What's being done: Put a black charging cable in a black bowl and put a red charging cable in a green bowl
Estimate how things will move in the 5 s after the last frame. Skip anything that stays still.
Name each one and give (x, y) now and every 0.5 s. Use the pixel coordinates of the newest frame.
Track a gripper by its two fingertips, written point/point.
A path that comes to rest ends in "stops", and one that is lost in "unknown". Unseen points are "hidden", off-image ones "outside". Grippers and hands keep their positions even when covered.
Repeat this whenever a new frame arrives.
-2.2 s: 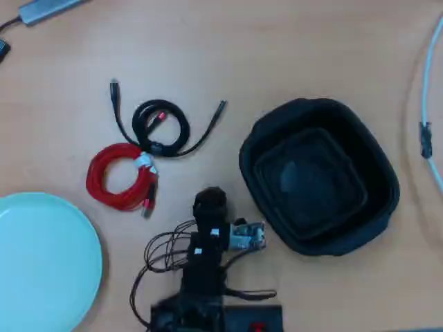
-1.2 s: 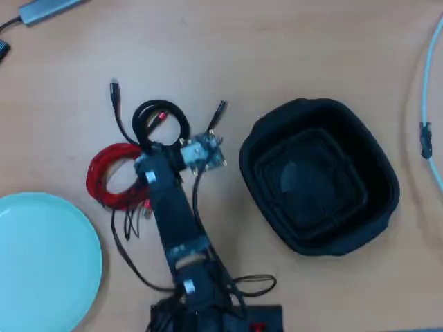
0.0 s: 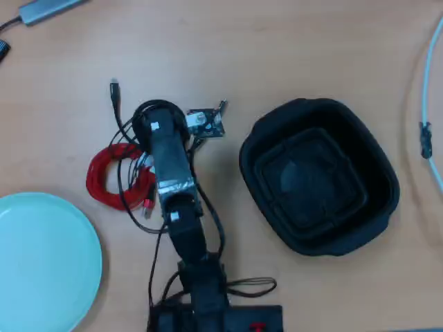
black charging cable: (163, 127) (163, 127) (163, 127) (163, 129) (153, 135) (136, 142) (133, 142) (192, 157) (250, 171) (289, 188) (305, 169)
red charging cable: (125, 174) (125, 174) (125, 174) (123, 177) (119, 184) (116, 192) stops
gripper: (166, 132)/(176, 162) (166, 136)/(166, 168) (168, 141)/(167, 171) (171, 158)/(171, 165) (164, 145)/(164, 149) (133, 146)/(134, 148) (112, 141)/(113, 143) (175, 128)/(175, 128) (266, 154)/(266, 154) (294, 174)/(294, 174) (298, 169)/(298, 169)

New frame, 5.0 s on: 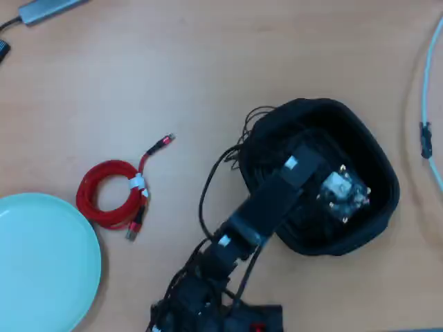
red charging cable: (116, 192) (116, 192) (116, 192) (116, 192) (116, 192) (116, 192) (116, 192) (116, 192) (117, 188) (121, 180) (125, 172)
black square bowl: (319, 177) (301, 174) stops
gripper: (298, 169)/(298, 169) (307, 156)/(290, 170) (296, 116)/(269, 150) (216, 97)/(210, 142) (142, 163)/(167, 189) (103, 198)/(139, 207) (105, 205)/(139, 211) (110, 200)/(142, 211) (114, 200)/(146, 212) (124, 194)/(137, 203) (130, 184)/(133, 189)

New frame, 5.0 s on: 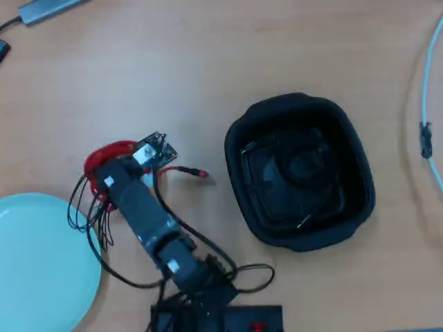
red charging cable: (125, 172) (76, 228) (38, 261) (25, 264) (25, 268) stops
gripper: (130, 184)/(133, 189) (69, 233)/(71, 234) (33, 267)/(35, 267) (20, 269)/(22, 270) outside/(32, 281) (59, 195)/(85, 214) (168, 126)/(177, 154) (194, 154)/(201, 183) (201, 178)/(207, 202) (206, 191)/(210, 215) (206, 194)/(210, 218)

